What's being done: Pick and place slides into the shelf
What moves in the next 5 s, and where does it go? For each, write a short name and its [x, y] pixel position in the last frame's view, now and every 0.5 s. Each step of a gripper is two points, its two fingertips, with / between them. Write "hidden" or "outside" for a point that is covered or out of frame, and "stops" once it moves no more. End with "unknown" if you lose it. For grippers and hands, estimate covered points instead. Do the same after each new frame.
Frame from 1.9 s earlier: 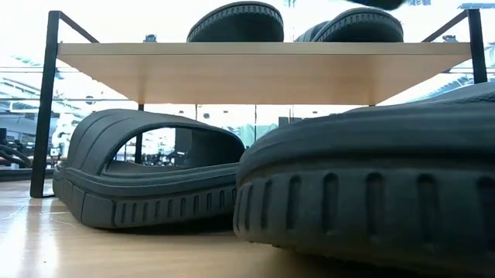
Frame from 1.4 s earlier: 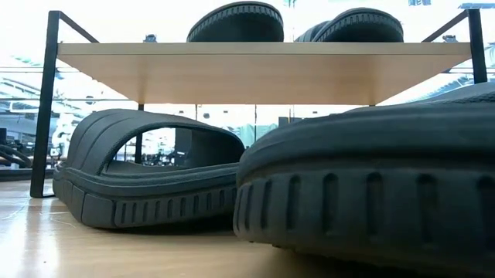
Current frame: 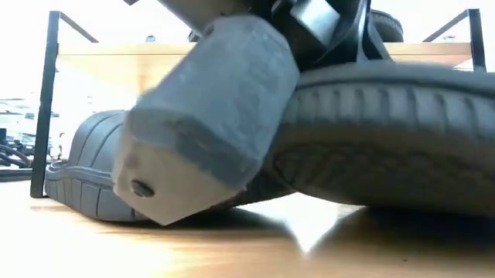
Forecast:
black slide sandal: [402, 131] [402, 46] [394, 69] [405, 97] [413, 124] [418, 150] [422, 166] stops
left gripper: [402, 71]/[394, 81] [414, 0]/[406, 4] [414, 27]/[406, 39] [417, 66]/[409, 77] [420, 93]/[412, 105] [423, 112]/[416, 126] [425, 124]/[418, 139] outside outside [29, 38]/[3, 35] [23, 43]/[0, 45]

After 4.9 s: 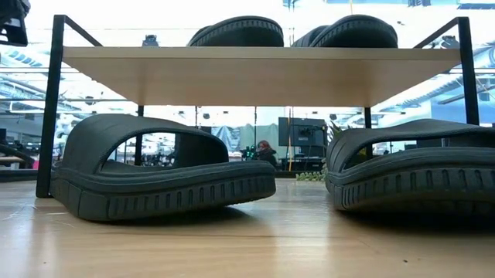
black slide sandal: [157, 170] [157, 170] [157, 170] [157, 170] [157, 170] [157, 170] [157, 170] [157, 170] [156, 169] [150, 168] [169, 120]
black slide sandal: [347, 34] [347, 34] [347, 34] [347, 34] [347, 34] [347, 34] [347, 34] hidden hidden hidden [337, 43]
left gripper: [23, 42]/[0, 45] [23, 45]/[0, 48] [23, 49]/[0, 51] [22, 54]/[0, 56] [22, 54]/[0, 57] [22, 55]/[0, 57] [22, 59]/[0, 61] stops
right gripper: outside outside outside outside outside [259, 6]/[268, 0] [161, 33]/[178, 0] [153, 118]/[166, 66] [149, 146]/[161, 97] [143, 145]/[148, 125] [161, 84]/[168, 68]

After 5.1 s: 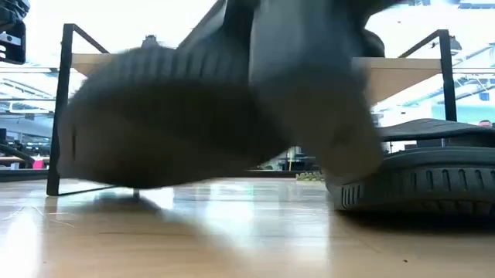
black slide sandal: [174, 108] [186, 46] [193, 50] [197, 62] [214, 98] [211, 140] [196, 153] [187, 153] [186, 165] [186, 177] [186, 182]
left gripper: [22, 61]/[0, 63] [20, 65]/[0, 66] [19, 63]/[0, 66] [19, 61]/[0, 63] [19, 61]/[0, 63] [10, 63]/[0, 67] [5, 66]/[0, 79] [17, 71]/[6, 94] [43, 77]/[21, 105] [69, 84]/[36, 117] [92, 100]/[50, 59]
right gripper: [166, 69]/[174, 53] [182, 0]/[186, 0] [186, 0]/[189, 0] [189, 0]/[193, 0] [214, 39]/[218, 29] [205, 90]/[210, 74] [188, 105]/[195, 88] [193, 94]/[197, 75] [214, 88]/[211, 67] [235, 81]/[225, 59] [242, 82]/[229, 58]

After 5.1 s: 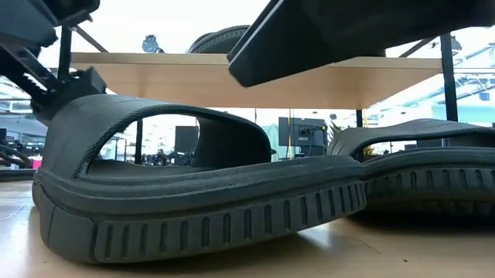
black slide sandal: [186, 182] [186, 182] [173, 145] [109, 114] [33, 88] [45, 93] [62, 112] [72, 113] [73, 112] [93, 113] [118, 115]
left gripper: [97, 104]/[53, 39] [145, 140]/[101, 87] [127, 128]/[50, 78] [93, 112]/[27, 72] [59, 98]/[17, 70] [104, 100]/[65, 76] [143, 120]/[101, 93] [163, 127]/[121, 100] [169, 132]/[124, 91] [176, 124]/[132, 82] [183, 113]/[143, 73]
right gripper: [242, 83]/[229, 59] [230, 85]/[221, 63] [234, 70]/[225, 51] outside outside outside outside outside outside outside outside

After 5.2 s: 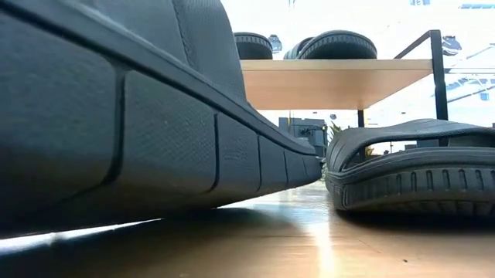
black slide sandal: [128, 116] [130, 118] [134, 126] [143, 151] [142, 151] [136, 152] [130, 154] [114, 122] [106, 114] [112, 134] [129, 143]
left gripper: [186, 108]/[147, 69] [177, 108]/[138, 65] [161, 111]/[122, 59] [124, 124]/[85, 46] outside outside [101, 116]/[85, 69] [110, 88]/[99, 53] [121, 89]/[115, 64] [130, 118]/[127, 96] [140, 130]/[139, 111]

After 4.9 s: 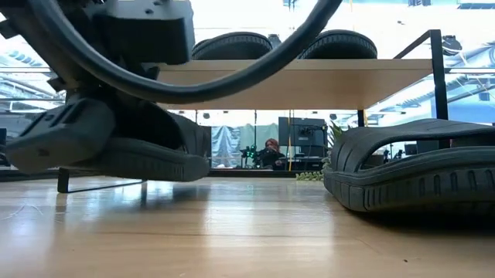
black slide sandal: [128, 141] [133, 152] [135, 168] stops
left gripper: [139, 127]/[138, 108] [143, 139]/[143, 122] [143, 151]/[145, 135] [137, 157]/[152, 132] [133, 161]/[156, 130] outside [77, 35]/[97, 40] [76, 57]/[90, 59] [77, 74]/[85, 72] [79, 74]/[89, 71] [82, 71]/[94, 67]
right gripper: outside outside outside outside outside outside outside [425, 21]/[422, 15] [425, 30]/[420, 26] [427, 46]/[420, 42] [430, 65]/[422, 58]

